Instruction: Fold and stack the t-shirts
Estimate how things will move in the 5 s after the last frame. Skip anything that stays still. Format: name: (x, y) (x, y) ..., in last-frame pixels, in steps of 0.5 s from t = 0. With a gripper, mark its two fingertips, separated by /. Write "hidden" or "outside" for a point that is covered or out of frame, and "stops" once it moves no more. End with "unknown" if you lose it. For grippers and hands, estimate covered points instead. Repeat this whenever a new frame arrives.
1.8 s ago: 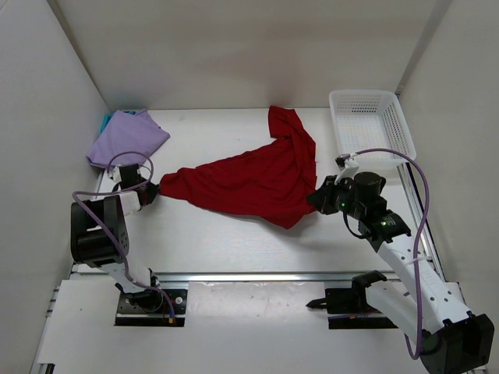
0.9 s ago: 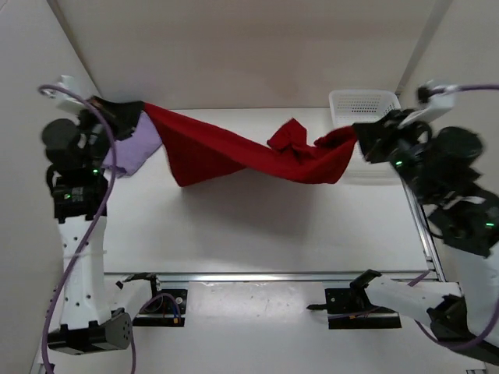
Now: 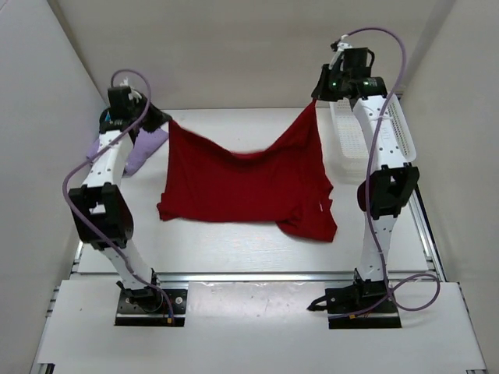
red t-shirt: (251, 181) (247, 164) (243, 149) (249, 189) (247, 182) (247, 173) (247, 171) (247, 171) (247, 171) (249, 181) (249, 182)
robot's left gripper: (168, 115)/(168, 115) (107, 35)/(107, 35) (148, 169)/(148, 169) (159, 209)/(159, 209) (156, 194)/(156, 194) (152, 179)/(152, 179) (147, 182)/(151, 173) (156, 213)/(162, 203) (164, 210)/(164, 210) (167, 230)/(169, 225) (173, 205)/(177, 200)
robot's right gripper: (315, 92)/(315, 92) outside (333, 203)/(333, 203) (321, 237)/(321, 237) (320, 195)/(320, 195) (311, 149)/(311, 149) (314, 161)/(315, 162) (326, 213)/(334, 219) (330, 209)/(330, 209) (333, 228)/(334, 229) (326, 204)/(326, 204)

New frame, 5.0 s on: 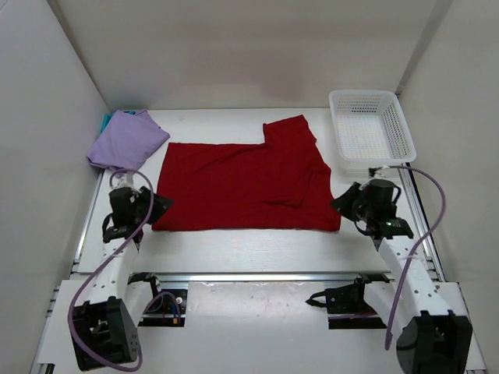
red t-shirt: (249, 182) (249, 182) (249, 182) (249, 182) (249, 182) (249, 186) (249, 196) stops
robot's left gripper: (168, 206)/(173, 201) (210, 204)/(215, 201) (210, 208)/(215, 206) (210, 207)/(215, 205) (217, 211)/(222, 209) (215, 226)/(219, 223) (205, 203)/(211, 199) (169, 146)/(173, 142) (159, 151)/(167, 145) (164, 153)/(171, 149) (167, 149)/(169, 148)
robot's right gripper: (330, 204)/(331, 204) (300, 203)/(305, 205) (294, 204)/(298, 205) (287, 187)/(287, 187) (274, 187)/(276, 187) (305, 221)/(305, 221) (302, 206)/(304, 207) (278, 177)/(278, 177) (272, 188)/(272, 188) (270, 188)/(270, 188) (271, 183)/(271, 183)

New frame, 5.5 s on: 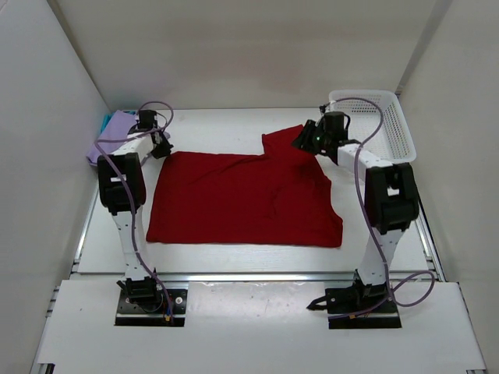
red t-shirt: (249, 196) (249, 196) (249, 196) (249, 195) (249, 194) (248, 195) (248, 202) (248, 206) stops
robot's left gripper: (168, 153)/(168, 153) (168, 143)/(168, 143) (170, 147)/(170, 147) (171, 147)/(171, 147) (166, 142)/(166, 142) (164, 144)/(164, 144) (156, 155)/(156, 155) (157, 175)/(157, 175) (152, 186)/(154, 182) (176, 174)/(180, 170) (205, 196)/(209, 194)
robot's right gripper: (292, 144)/(296, 145) (299, 120)/(306, 121) (301, 125)/(307, 128) (297, 126)/(297, 126) (309, 118)/(309, 118) (328, 145)/(328, 145) (321, 161)/(321, 161) (327, 194)/(327, 194) (325, 226)/(326, 226) (315, 195)/(315, 195) (289, 192)/(295, 193)

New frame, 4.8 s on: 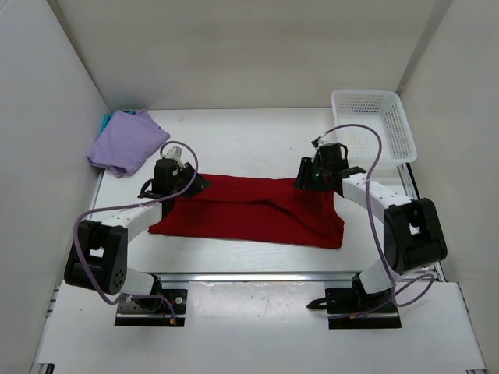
robot's left gripper: (206, 185)/(210, 182) (206, 194)/(210, 192) (206, 189)/(210, 187) (218, 190)/(222, 188) (194, 181)/(197, 178) (175, 187)/(176, 184) (172, 180)/(173, 177) (186, 185)/(188, 182) (184, 187)/(186, 184) (182, 186)/(183, 183) (174, 186)/(175, 183)
robot's right gripper: (294, 186)/(302, 187) (291, 198)/(291, 198) (267, 231)/(272, 230) (309, 194)/(312, 195) (315, 184)/(321, 187) (317, 182)/(317, 182) (320, 175)/(325, 178) (315, 174)/(315, 174) (314, 172)/(317, 174) (313, 169)/(315, 171) (320, 169)/(320, 169)

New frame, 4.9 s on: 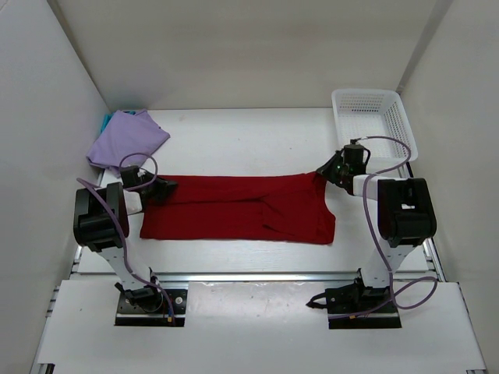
red t-shirt: (240, 208) (242, 205) (243, 205) (243, 204) (239, 198) (231, 176) (233, 166) (234, 165) (255, 178) (270, 188) (271, 189)
robot's left gripper: (175, 186)/(176, 183) (170, 186)/(171, 183) (186, 175)/(187, 172) (176, 190)/(177, 188) (206, 171)/(208, 168) (216, 194)/(220, 191) (210, 205)/(214, 204) (203, 201)/(208, 200) (207, 206)/(211, 205) (217, 237)/(232, 240) (222, 250)/(236, 253)
robot's right gripper: (319, 169)/(319, 169) (332, 165)/(332, 165) (302, 165)/(302, 165) (311, 187)/(311, 187) (292, 190)/(292, 190) (262, 143)/(262, 143) (251, 154)/(257, 155) (216, 208)/(223, 209) (248, 214)/(248, 214) (302, 234)/(309, 236) (302, 257)/(307, 260)

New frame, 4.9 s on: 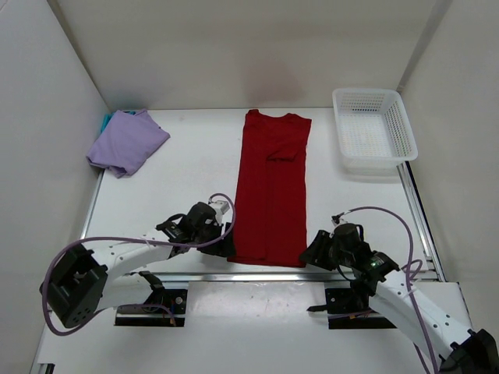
red t-shirt: (271, 189) (271, 189) (273, 183) (274, 177) (274, 171) (274, 171) (274, 171) (272, 176) stops
robot's left gripper: (219, 249)/(236, 252) (234, 257)/(236, 257) (227, 250)/(227, 250) (241, 176)/(241, 176) (240, 168)/(243, 167) (244, 173)/(248, 172) (241, 207)/(244, 206) (239, 215)/(242, 214) (243, 213)/(247, 212) (240, 216)/(244, 215) (224, 218)/(230, 216)
robot's right gripper: (301, 258)/(307, 261) (303, 260)/(304, 260) (297, 266)/(297, 266) (313, 190)/(313, 190) (310, 174)/(310, 174) (301, 165)/(301, 165) (273, 180)/(273, 180) (274, 182)/(274, 182) (266, 192)/(266, 192) (276, 163)/(276, 163) (297, 216)/(297, 216)

